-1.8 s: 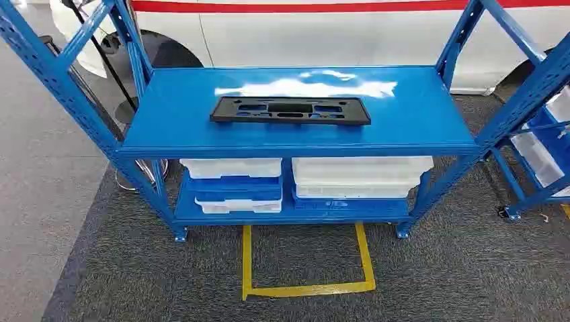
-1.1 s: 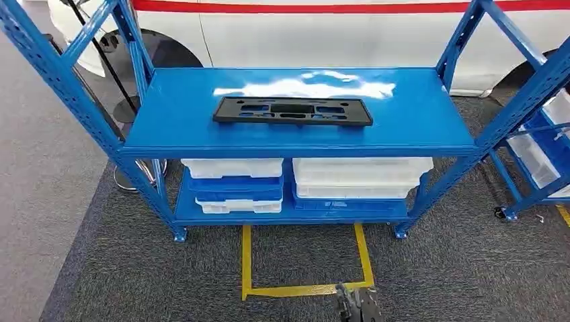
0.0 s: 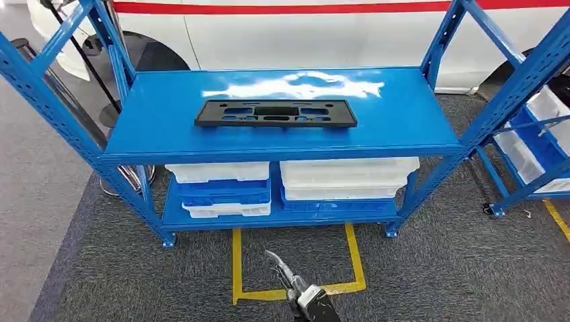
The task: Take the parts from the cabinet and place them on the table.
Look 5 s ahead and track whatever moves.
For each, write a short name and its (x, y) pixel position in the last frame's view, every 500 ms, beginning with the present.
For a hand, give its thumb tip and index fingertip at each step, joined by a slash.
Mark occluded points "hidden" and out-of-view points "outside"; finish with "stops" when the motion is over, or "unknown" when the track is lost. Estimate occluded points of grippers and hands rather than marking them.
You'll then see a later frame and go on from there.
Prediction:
black plastic license plate holder: (276, 113) (277, 113) (277, 114) (275, 113) (276, 118) (273, 132) (268, 149) (264, 165) (259, 182) (254, 198) (256, 202)
right robot hand: (281, 290)/(265, 251) (278, 303)/(249, 246) (276, 311)/(239, 243) (275, 311)/(238, 243) (275, 313)/(236, 243) (274, 315)/(236, 245) (273, 315)/(236, 245) (273, 316)/(235, 246) (272, 318)/(235, 246) (272, 320)/(234, 247) (264, 306)/(248, 234)

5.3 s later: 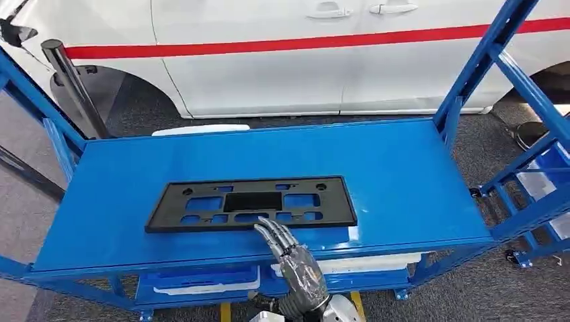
black plastic license plate holder: (252, 205) (251, 208) (248, 209) (246, 210) (248, 209) (244, 209) (248, 207) (241, 208) (239, 220) (247, 244) (262, 244)
right robot hand: (251, 294)/(255, 226) (262, 275)/(256, 219) (279, 264)/(265, 210) (284, 259)/(269, 205) (297, 243)/(292, 185) (321, 233)/(316, 173) (322, 228)/(316, 177) (320, 218)/(313, 186) (323, 224)/(315, 195) (334, 245)/(322, 215) (348, 252)/(339, 224)

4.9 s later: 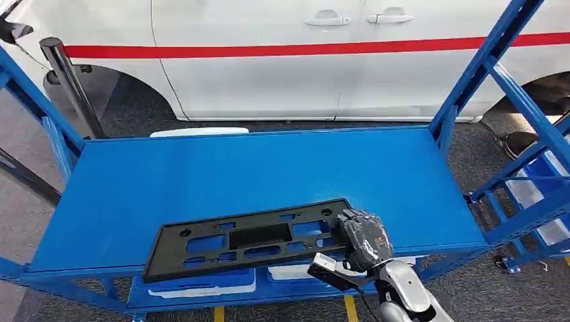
black plastic license plate holder: (256, 240) (283, 257) (297, 231) (272, 227) (253, 239) (219, 259) (190, 268) (169, 237) (251, 187) (221, 196) (214, 202)
right robot hand: (342, 248)/(331, 221) (370, 269)/(369, 238) (383, 267)/(381, 238) (359, 256)/(355, 228) (334, 252)/(328, 225) (317, 255)/(311, 226) (307, 263)/(297, 232) (268, 278)/(265, 257) (251, 286)/(270, 264) (251, 290)/(265, 266) (256, 295)/(267, 270)

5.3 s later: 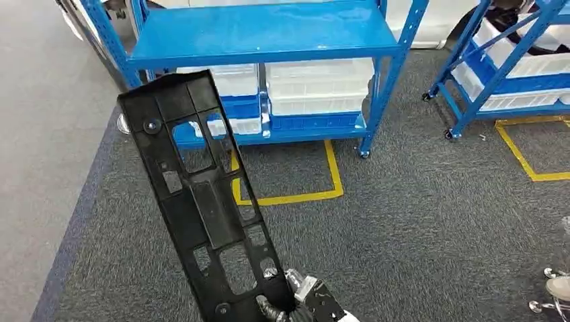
black plastic license plate holder: (210, 206) (218, 203) (202, 212) (185, 218) (190, 222) (195, 220) stops
right robot hand: (259, 298)/(269, 272) (259, 300)/(270, 274) (257, 302)/(266, 277) (260, 307)/(265, 279) (266, 314)/(271, 286) (268, 313)/(273, 285) (270, 313)/(277, 285) stops

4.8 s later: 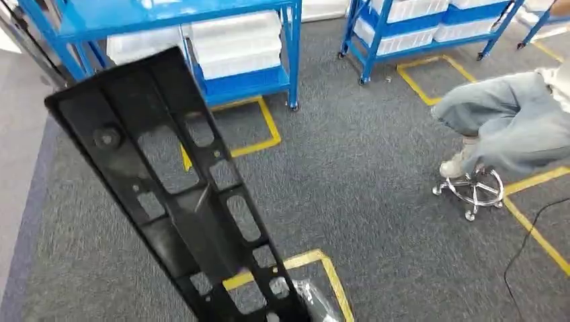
black plastic license plate holder: (198, 218) (199, 220) (192, 224) (198, 222) (174, 222) (164, 206) (136, 203) (95, 209) (73, 206) (156, 200) (316, 289)
right robot hand: (271, 314)/(278, 286) (273, 313)/(280, 286) (272, 314)/(278, 287) (273, 314)/(279, 286) (268, 314)/(274, 288) (266, 310)/(270, 272) (238, 309)/(242, 266) (194, 310)/(199, 265) (163, 312)/(168, 266) (177, 316)/(172, 279) (155, 318)/(133, 308)
human hand: outside outside outside outside (541, 139)/(537, 157) (490, 103)/(493, 118) (433, 76)/(440, 89) (373, 54)/(381, 66) (324, 36)/(334, 47) outside (230, 39)/(242, 50)

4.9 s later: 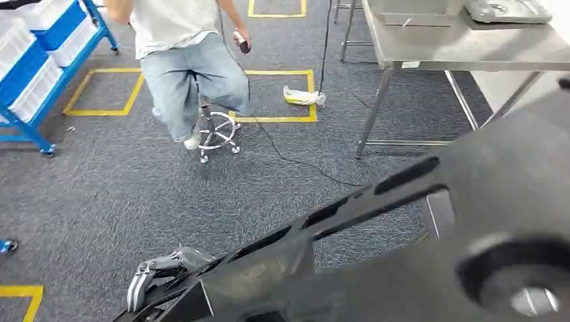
black plastic license plate holder: (316, 289) (317, 289) (323, 289) (332, 285) (325, 276) (319, 265) (308, 248) (300, 229) (288, 164) (244, 111) (196, 93)
right robot hand: (153, 318)/(131, 309) (161, 318)/(141, 307) (169, 316)/(147, 306) (183, 308)/(160, 297) (196, 295)/(169, 286) (201, 289)/(174, 275) (205, 281)/(182, 261) (211, 266)/(193, 244) (214, 225)/(215, 204) (220, 189)/(232, 167) (229, 169)/(239, 147)
human hand: (237, 39)/(248, 50) (200, 42)/(213, 52) (146, 55)/(162, 65) (93, 67)/(112, 76) (34, 97)/(56, 103) outside outside outside outside outside outside

